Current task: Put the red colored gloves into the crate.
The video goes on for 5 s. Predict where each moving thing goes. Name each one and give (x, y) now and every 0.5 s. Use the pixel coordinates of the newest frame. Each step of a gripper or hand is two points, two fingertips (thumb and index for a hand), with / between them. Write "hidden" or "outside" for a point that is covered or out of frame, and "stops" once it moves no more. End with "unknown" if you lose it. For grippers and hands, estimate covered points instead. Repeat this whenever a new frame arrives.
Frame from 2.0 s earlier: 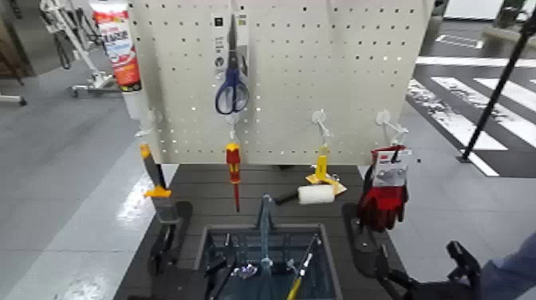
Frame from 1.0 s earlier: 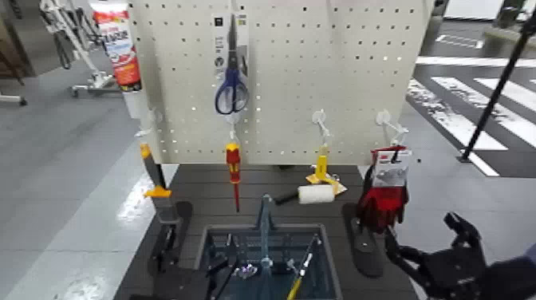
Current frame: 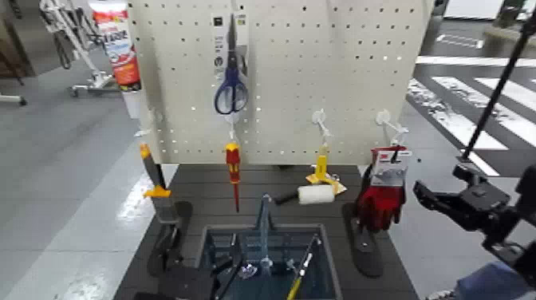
red work gloves: (383, 189) (383, 189) (383, 189) (383, 189) (384, 189) (383, 189) (374, 184) (375, 183) (376, 180) (380, 175) (382, 169)
robot's right gripper: (417, 190)/(456, 172) (415, 177)/(446, 158) (399, 179)/(422, 158) (389, 180)/(409, 158) (384, 182)/(402, 159) (377, 180)/(392, 160) (374, 171)/(380, 165) (375, 169)/(377, 167) (376, 166)/(377, 165) (380, 162)/(381, 160) (383, 154)/(384, 152)

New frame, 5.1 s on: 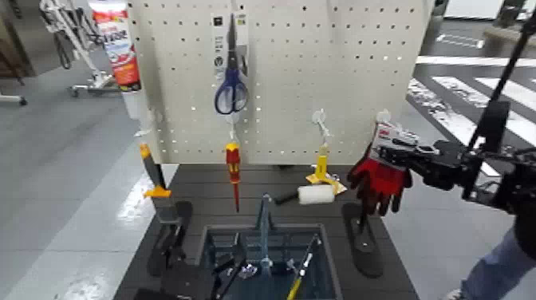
red work gloves: (383, 168) (372, 177) (353, 194) (324, 216) (305, 232) (298, 241) (299, 247) (277, 269) (258, 284) (250, 288) (250, 288)
robot's right gripper: (383, 153)/(384, 151) (373, 160)/(374, 158) (356, 176)/(357, 174) (325, 197)/(326, 195) (305, 213)/(306, 211) (295, 222)/(296, 220) (297, 229)/(298, 227) (298, 240)/(306, 222) (306, 249)/(319, 217) (308, 247)/(321, 215) (310, 246)/(324, 214)

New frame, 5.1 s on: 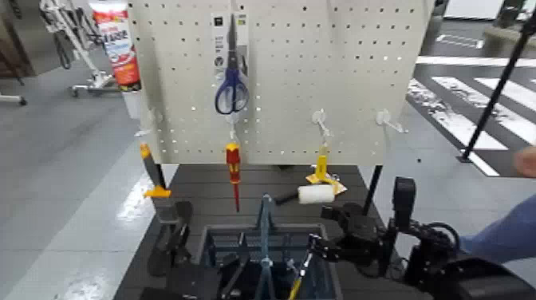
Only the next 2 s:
hand on the right: (518, 155)/(516, 167) (493, 143)/(488, 155) outside outside outside
robot's left gripper: (188, 232)/(243, 240) (187, 232)/(242, 240) (187, 232)/(242, 240) (184, 233)/(239, 240) (174, 236)/(230, 242)
robot's right gripper: (311, 246)/(324, 214) (311, 245)/(325, 213) (333, 221)/(362, 199) (381, 237)/(433, 223) (383, 261)/(444, 248)

